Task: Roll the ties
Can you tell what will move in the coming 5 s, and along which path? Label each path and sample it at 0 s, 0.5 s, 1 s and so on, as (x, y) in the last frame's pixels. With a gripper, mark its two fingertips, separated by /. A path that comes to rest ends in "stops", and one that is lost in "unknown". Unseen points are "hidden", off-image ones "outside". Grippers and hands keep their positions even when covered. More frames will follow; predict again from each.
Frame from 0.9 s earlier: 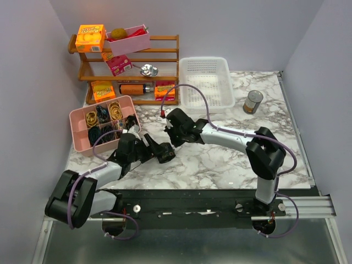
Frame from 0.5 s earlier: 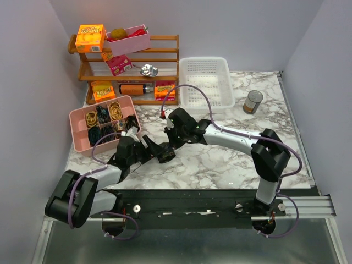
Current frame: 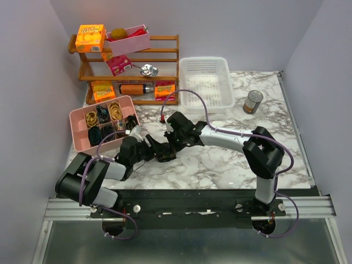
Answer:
dark rolled tie: (166, 153) (168, 152) (168, 152) (168, 151) (168, 151) (162, 126) (153, 107) (140, 101) (127, 96) (124, 96) (125, 101)
robot's left gripper: (161, 151)/(168, 147) (161, 151)/(168, 147) (161, 151)/(169, 148) (163, 151)/(170, 148) (166, 147)/(170, 146) (164, 129)/(169, 129) (143, 101)/(150, 100) (120, 97)/(127, 94) (118, 92)/(124, 89) (118, 94)/(124, 91) (117, 98)/(123, 95)
robot's right gripper: (170, 151)/(170, 151) (173, 147)/(173, 147) (177, 148)/(177, 148) (173, 150)/(173, 150) (173, 148)/(173, 148) (181, 128)/(181, 128) (183, 133)/(183, 133) (182, 136)/(182, 136) stops

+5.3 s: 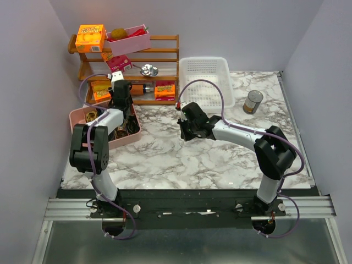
dark rolled tie: (126, 106) (128, 107) (130, 107) (130, 106) (133, 108) stops
robot's left gripper: (119, 99)/(125, 97) (122, 99)/(128, 98) (122, 104)/(129, 103) (125, 102)/(131, 102) (130, 105)/(136, 105) (131, 110)/(136, 109) (124, 104)/(138, 102) (126, 103)/(136, 102) (129, 103)/(135, 102) (126, 104)/(136, 102) (119, 102)/(137, 98)
robot's right gripper: (181, 137)/(181, 137) (182, 137)/(182, 137) (182, 138)/(182, 138) (182, 138)/(182, 138) (182, 138)/(182, 138) (182, 138)/(182, 138) (182, 139)/(182, 139) (182, 139)/(182, 139) (182, 139)/(182, 139) (182, 140)/(182, 140) (178, 128)/(187, 123)

